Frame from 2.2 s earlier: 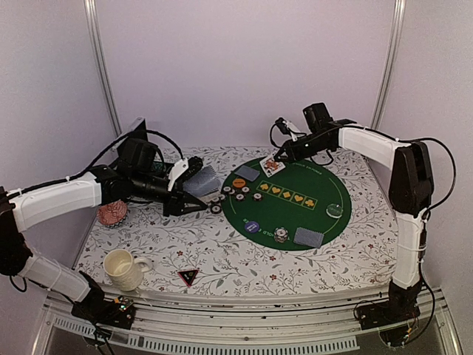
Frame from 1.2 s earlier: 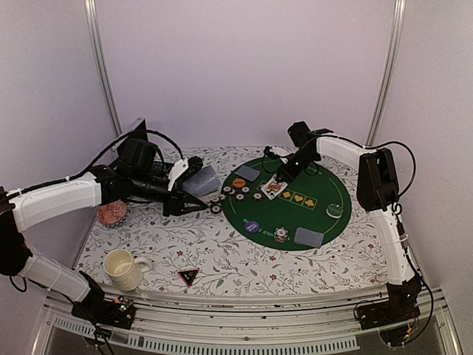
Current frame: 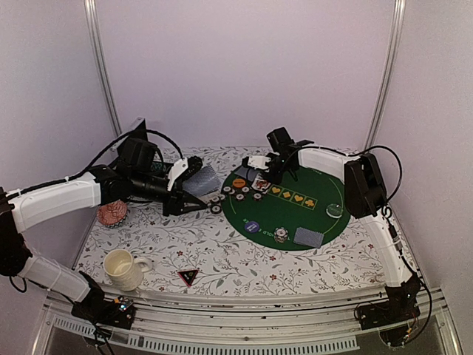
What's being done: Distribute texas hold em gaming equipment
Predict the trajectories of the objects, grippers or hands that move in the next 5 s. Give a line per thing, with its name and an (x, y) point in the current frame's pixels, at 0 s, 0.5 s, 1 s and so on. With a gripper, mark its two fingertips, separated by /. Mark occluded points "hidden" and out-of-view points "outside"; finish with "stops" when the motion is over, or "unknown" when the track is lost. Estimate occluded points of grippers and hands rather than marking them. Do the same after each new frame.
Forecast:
red number card: (201, 180) (201, 180) (201, 180) (201, 180) (201, 180) (201, 180) (201, 180) (202, 178) (206, 174) (217, 165) (251, 156)
robot's right gripper: (264, 176)/(264, 176) (265, 178)/(265, 178) (265, 183)/(266, 175) (264, 183)/(269, 163) (247, 120)/(265, 108) (198, 175)/(213, 162) (202, 182)/(219, 168) (209, 179)/(220, 168) (217, 169)/(219, 167) (223, 165)/(224, 165) (244, 138)/(244, 138)

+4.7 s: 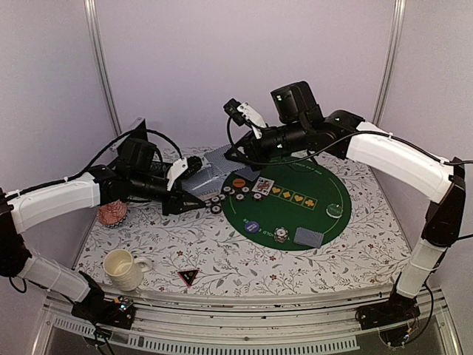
red number card: (224, 159) (276, 154) (291, 173) (281, 192) stops
robot's right gripper: (227, 156)/(227, 156) (282, 132)/(282, 132) (294, 169)/(294, 169) (282, 190)/(282, 190) (279, 192)/(279, 192) (276, 194)/(278, 191) (270, 201)/(277, 189) (252, 158)/(266, 143) (204, 178)/(218, 163) (203, 181)/(221, 169) (209, 182)/(227, 168)

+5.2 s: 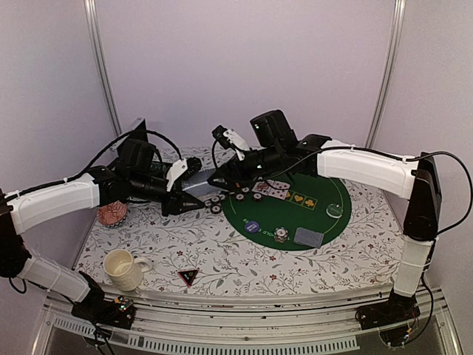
dark face card: (201, 178) (202, 177) (204, 176) (205, 174) (207, 173) (204, 179) (201, 186) (202, 189) (201, 190) (200, 194) (198, 200)
blue-backed card deck: (201, 183) (201, 183) (201, 183) (201, 183) (201, 183) (201, 187) (202, 191) (202, 193) (201, 194) (200, 198) (197, 204)
robot's left gripper: (202, 196)/(204, 205) (202, 196)/(204, 205) (202, 196)/(204, 205) (202, 194)/(204, 203) (202, 193)/(204, 202) (204, 198)/(206, 207) (205, 200)/(206, 209) (204, 203)/(206, 211) (204, 203)/(205, 212) (201, 194)/(206, 219) (199, 194)/(202, 224)
robot's right gripper: (210, 181)/(222, 171) (216, 177)/(219, 174) (217, 178)/(219, 176) (217, 177)/(221, 174) (218, 177)/(221, 175) (214, 182)/(217, 180) (207, 189)/(214, 186) (205, 194)/(209, 194) (206, 195)/(208, 195) (207, 197)/(207, 197) (205, 204)/(206, 204)

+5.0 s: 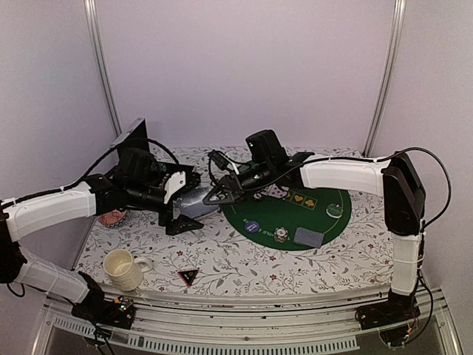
dark face card: (197, 200) (198, 200) (199, 198) (200, 196) (201, 195) (202, 195) (202, 195) stops
robot's left gripper: (199, 196)/(202, 225) (201, 204)/(203, 225) stops
robot's right gripper: (205, 204)/(206, 204) (205, 203)/(205, 203) (205, 204)/(206, 204) (205, 203)/(209, 203) (211, 200)/(216, 200) (216, 199)/(221, 198) (221, 200)/(221, 200) (222, 198)/(225, 198) (218, 193)/(221, 192) (223, 195)/(223, 195) (222, 195)/(224, 195)

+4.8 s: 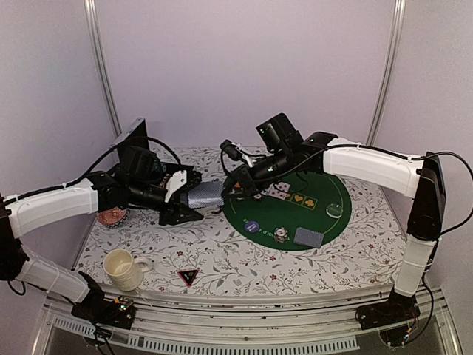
dark face card: (206, 193) (204, 194) (202, 196) (202, 195) (204, 193) (229, 189) (273, 182) (313, 177) (302, 195) (298, 199) (296, 199)
robot's right gripper: (223, 196)/(224, 196) (216, 193)/(222, 191) (209, 195)/(218, 191) (214, 194)/(216, 193) (218, 193)/(218, 193) (227, 187)/(227, 187) (272, 155)/(272, 155) (319, 175)/(319, 174) (304, 198)/(304, 198) (300, 201)/(300, 201) (294, 201)/(294, 200)

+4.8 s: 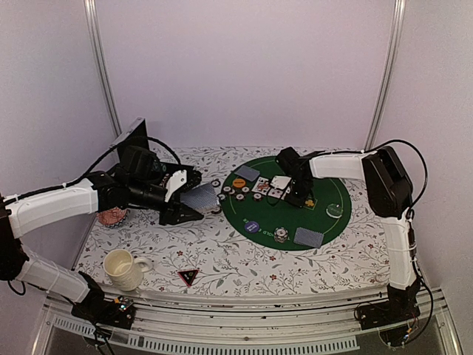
blue-backed card deck: (200, 199) (200, 199) (200, 199) (200, 199) (195, 190) (194, 187) (192, 183) (191, 180) stops
robot's left gripper: (202, 205)/(203, 217) (202, 205)/(203, 217) (201, 205)/(202, 217) (201, 205)/(202, 216) (196, 197)/(199, 207) (193, 194)/(198, 202) (192, 192)/(197, 201) (191, 188)/(195, 197) stops
robot's right gripper: (296, 200)/(296, 200) (293, 201)/(293, 200) (289, 203)/(291, 198) (278, 200)/(286, 190) (215, 233)/(229, 208) (181, 282)/(192, 254) (181, 292)/(193, 265) (182, 296)/(195, 270) (183, 291)/(195, 271) (184, 292)/(194, 271) (185, 294)/(192, 274)

